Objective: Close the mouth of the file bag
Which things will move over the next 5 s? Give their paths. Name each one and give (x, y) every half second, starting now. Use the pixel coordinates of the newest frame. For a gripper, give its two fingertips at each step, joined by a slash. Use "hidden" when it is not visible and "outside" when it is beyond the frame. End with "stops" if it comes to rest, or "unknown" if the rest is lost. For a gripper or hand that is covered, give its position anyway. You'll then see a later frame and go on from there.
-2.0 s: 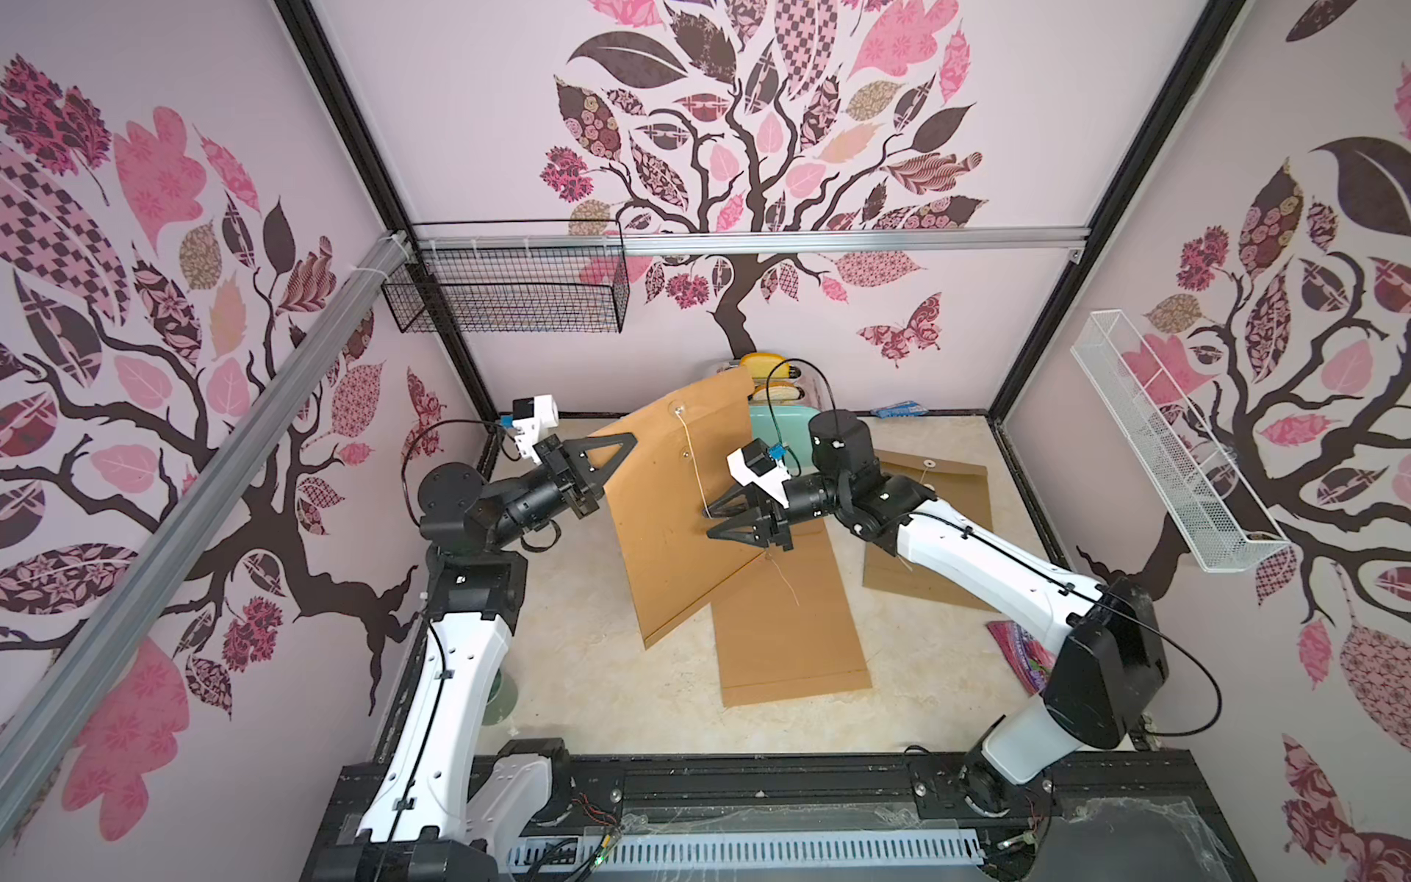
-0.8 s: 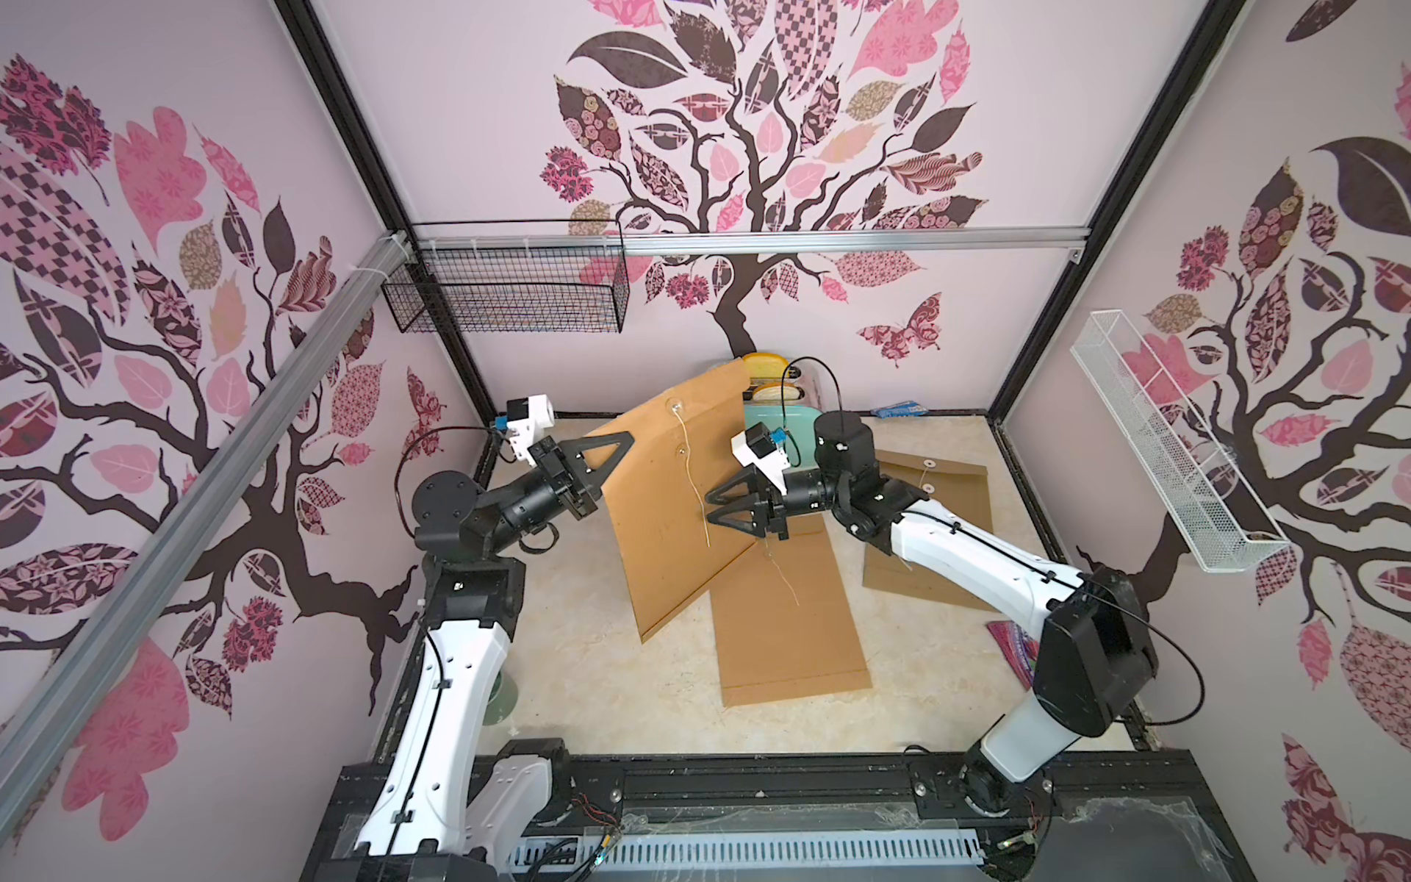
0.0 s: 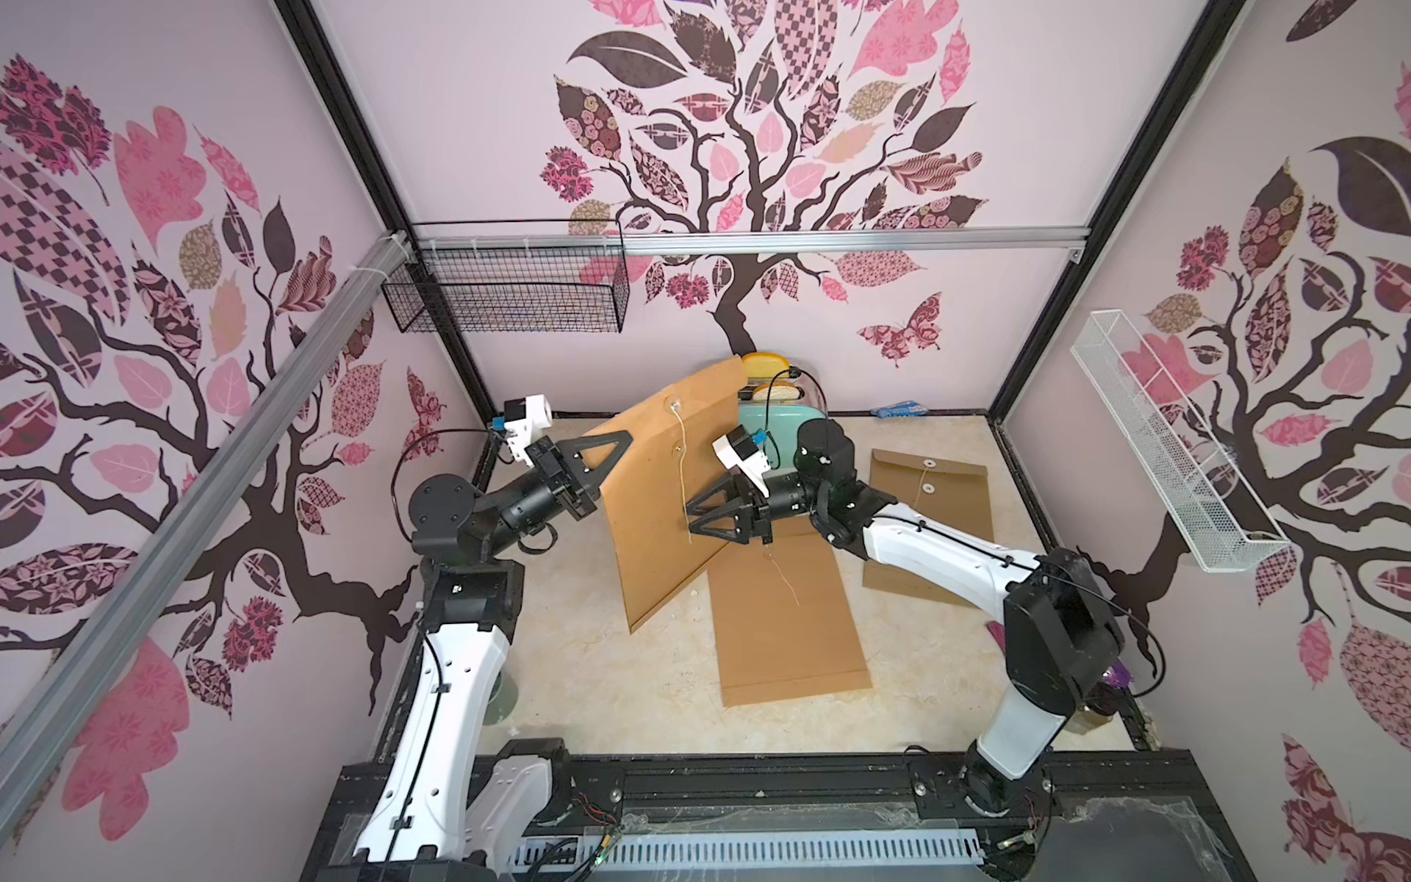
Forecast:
robot's right gripper: (690, 527)/(686, 510) (689, 522)/(684, 509) (692, 537)/(689, 526) (680, 536)/(675, 527) (715, 517)/(715, 498) (715, 478)/(716, 454) (692, 466)/(691, 436) (684, 469)/(679, 441) (680, 489)/(672, 463) (683, 511)/(675, 490) (686, 531)/(680, 516)

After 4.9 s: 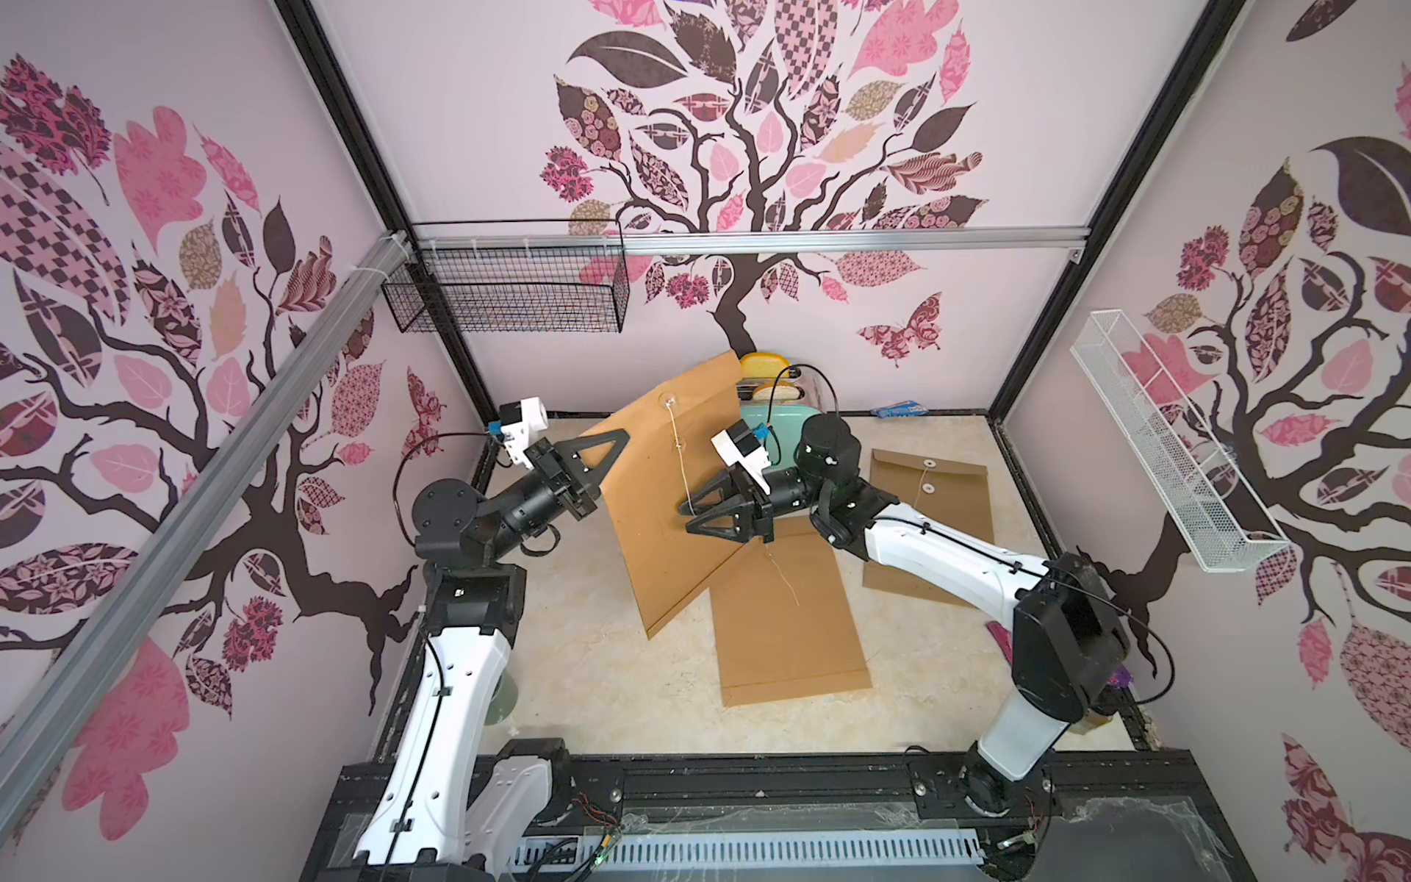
robot's right gripper: (686, 529)/(680, 512) (691, 541)/(686, 527) (695, 549)/(691, 539) (678, 557)/(677, 556) (666, 558)/(666, 557) (664, 554)/(664, 553) (669, 535)/(669, 534) (678, 522)/(678, 521) (703, 492)/(703, 491) (720, 444)/(721, 444) (719, 431)/(719, 431)

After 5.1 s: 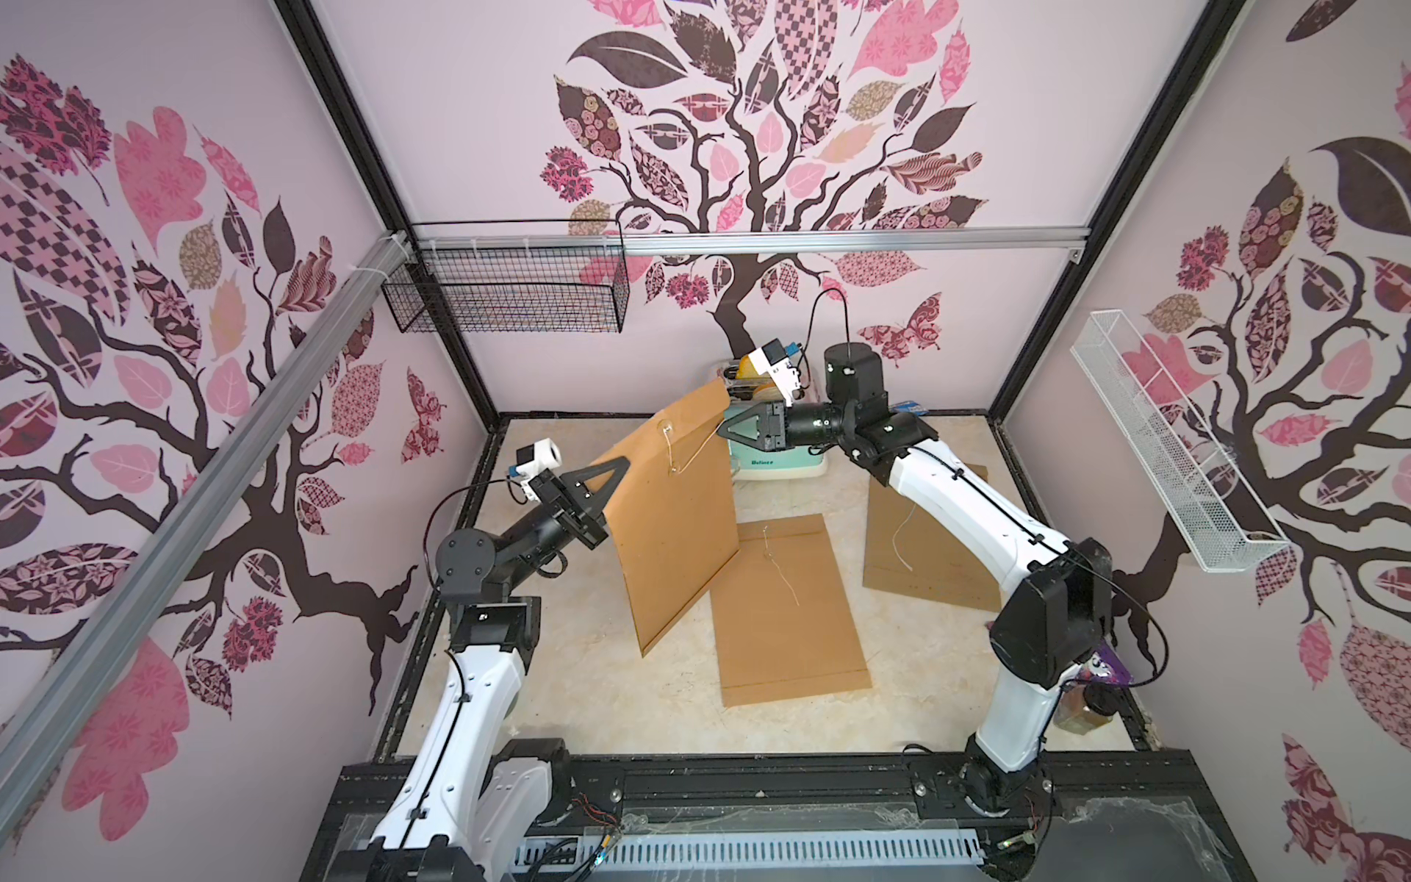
robot's right gripper: (720, 428)/(720, 428) (724, 422)/(724, 422) (709, 426)/(709, 427) (707, 422)/(707, 422) (679, 422)/(680, 422) (655, 435)/(655, 435) (639, 453)/(639, 453) (626, 462)/(626, 461) (633, 494)/(634, 493) (643, 514)/(643, 513) (646, 532)/(646, 532)

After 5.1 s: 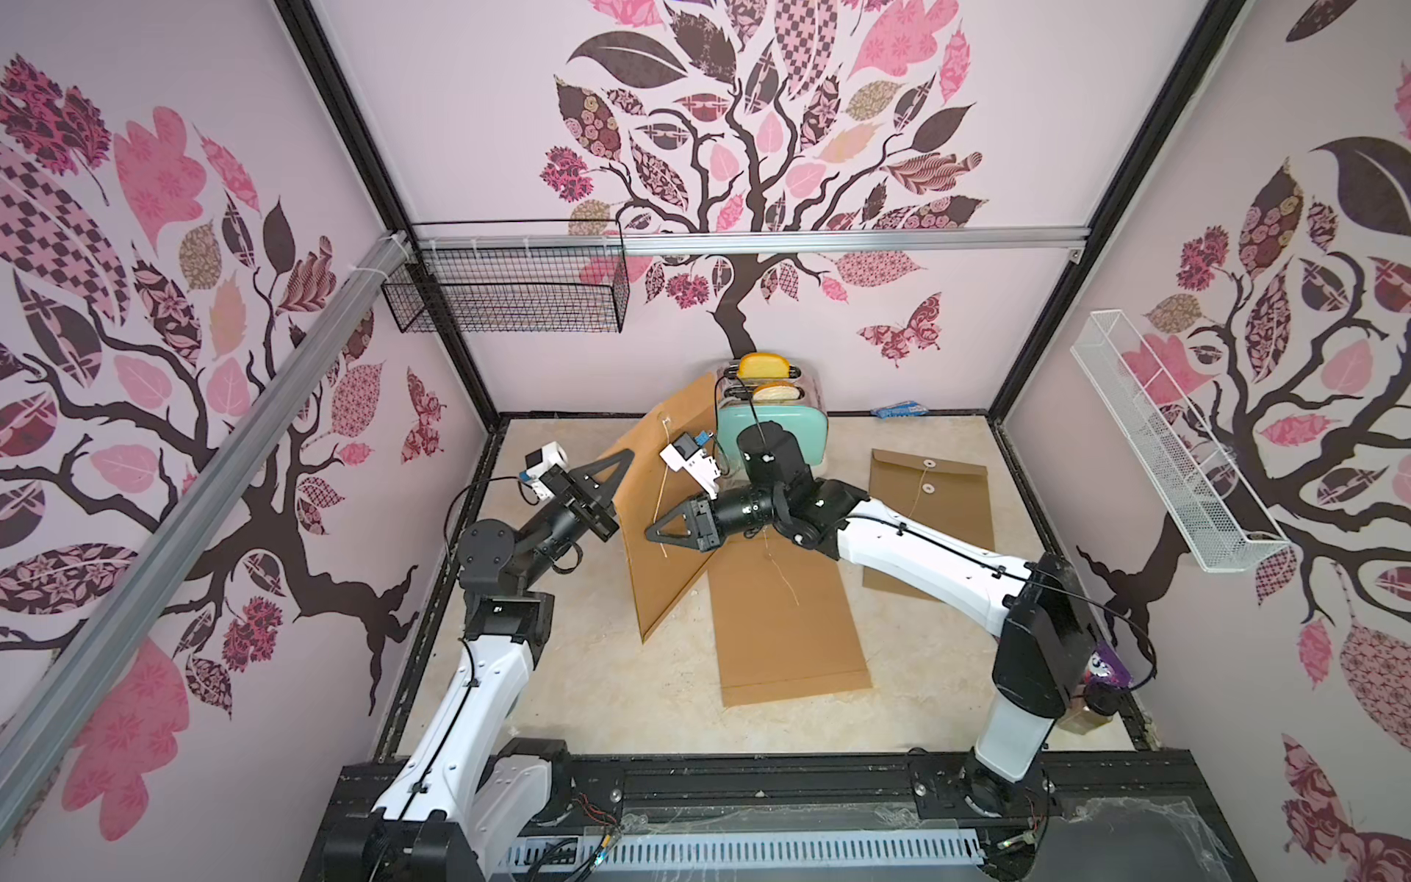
brown paper file bag with string: (668, 498) (678, 502) (689, 505) (692, 502) (684, 488) (677, 474) (677, 470) (677, 470) (681, 478) (691, 490) (700, 502)
robot's right gripper: (647, 535)/(647, 535) (650, 524)/(651, 524) (634, 521)/(635, 521) (635, 538)/(635, 538) (650, 543)/(651, 542) (679, 526)/(679, 526) (698, 486)/(699, 485) (710, 460)/(711, 459) (717, 430)/(718, 430) stops

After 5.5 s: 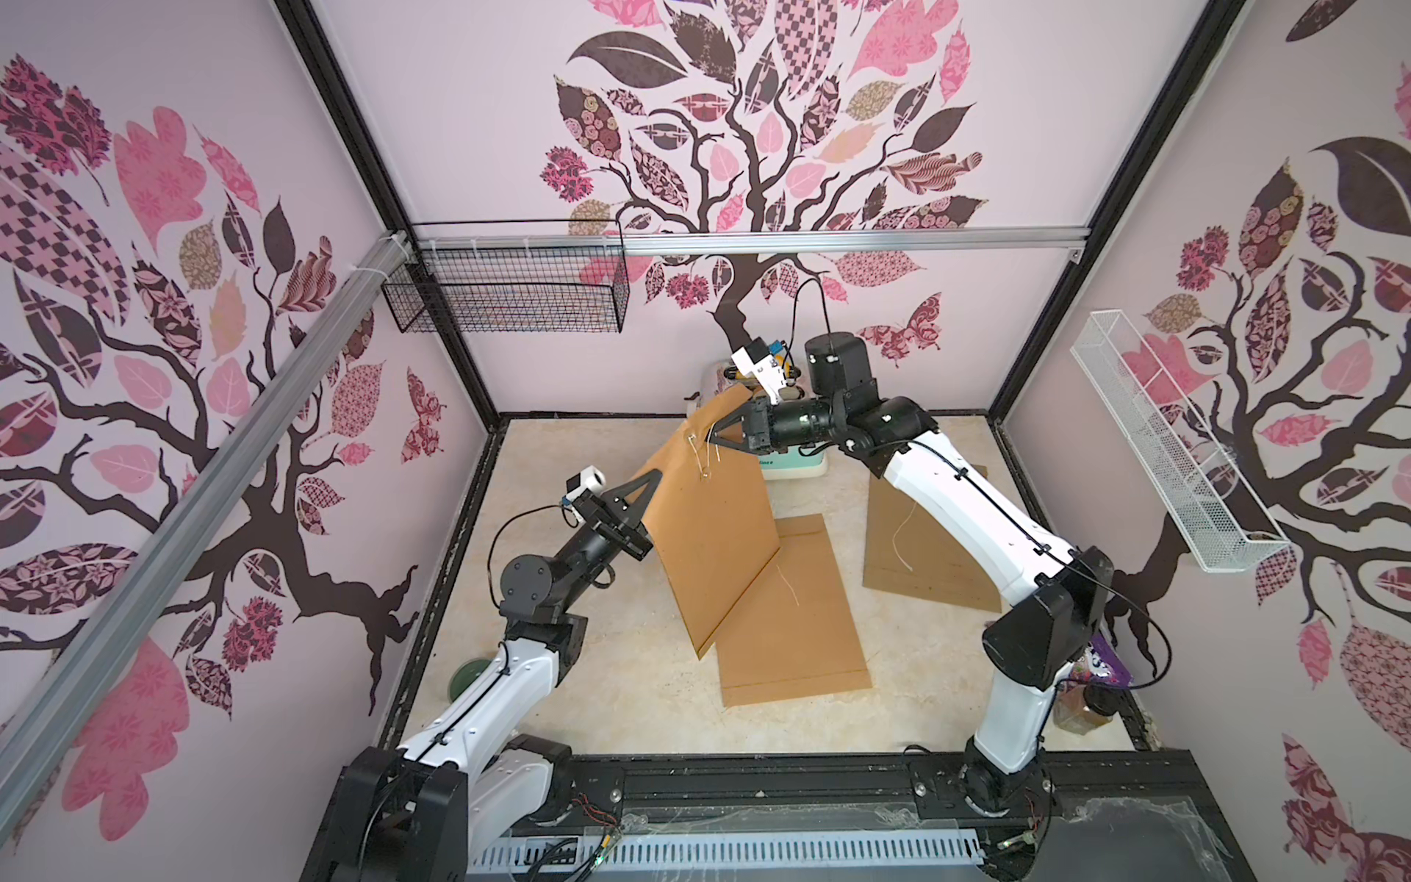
robot's right gripper: (703, 436)/(703, 436) (701, 466)/(702, 466) (716, 456)/(717, 456) (686, 463)/(687, 463) (681, 461)/(681, 461) (685, 446)/(686, 446) (668, 499)/(668, 499) (678, 523)/(678, 523) (696, 511)/(697, 511) (710, 480)/(711, 481) (714, 456)/(714, 456)

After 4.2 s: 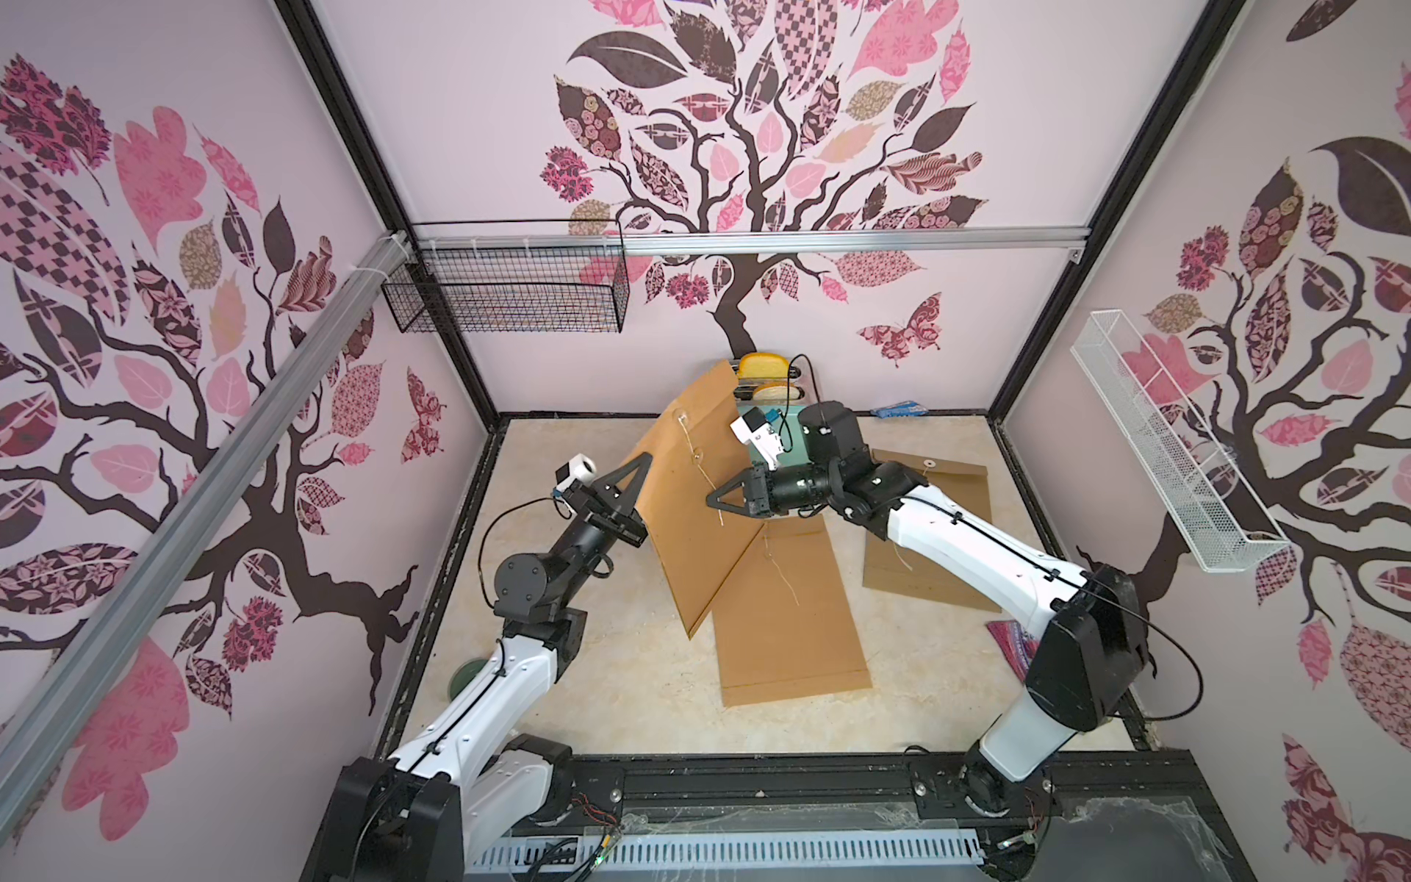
brown paper file bag with string: (694, 494) (690, 492) (694, 496) (696, 501) (697, 506) (699, 512) (702, 516) (705, 520) (697, 517) (689, 514) (685, 513)
robot's right gripper: (707, 501)/(708, 501) (709, 475)/(710, 475) (716, 455)/(717, 455) (719, 446)/(720, 446) (716, 447)/(717, 447) (714, 455)/(715, 455) (697, 461)/(698, 460) (690, 474)/(691, 474) (680, 497)/(681, 497) (679, 511)/(679, 511) (681, 519)/(682, 519)

